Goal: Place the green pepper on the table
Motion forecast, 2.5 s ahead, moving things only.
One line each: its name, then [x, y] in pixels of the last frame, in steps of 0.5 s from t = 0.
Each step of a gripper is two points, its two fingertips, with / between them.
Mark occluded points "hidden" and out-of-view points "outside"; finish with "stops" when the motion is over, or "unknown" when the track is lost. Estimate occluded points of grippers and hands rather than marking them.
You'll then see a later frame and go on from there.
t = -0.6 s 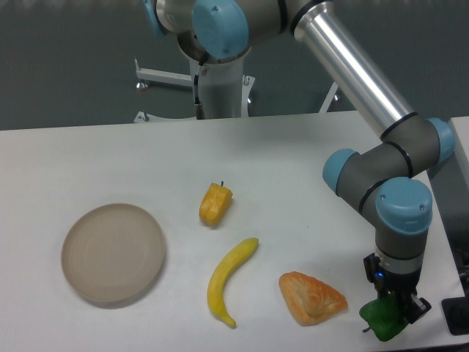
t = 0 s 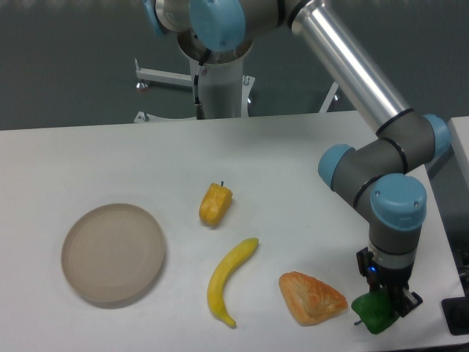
green pepper: [375, 311] [370, 264] [350, 214] [322, 188] [315, 184] [325, 186]
gripper: [390, 311]/[379, 300] [385, 267]/[375, 257] [367, 209]/[358, 200] [332, 187]/[324, 178] [326, 183]/[317, 175] [346, 188]/[320, 163]

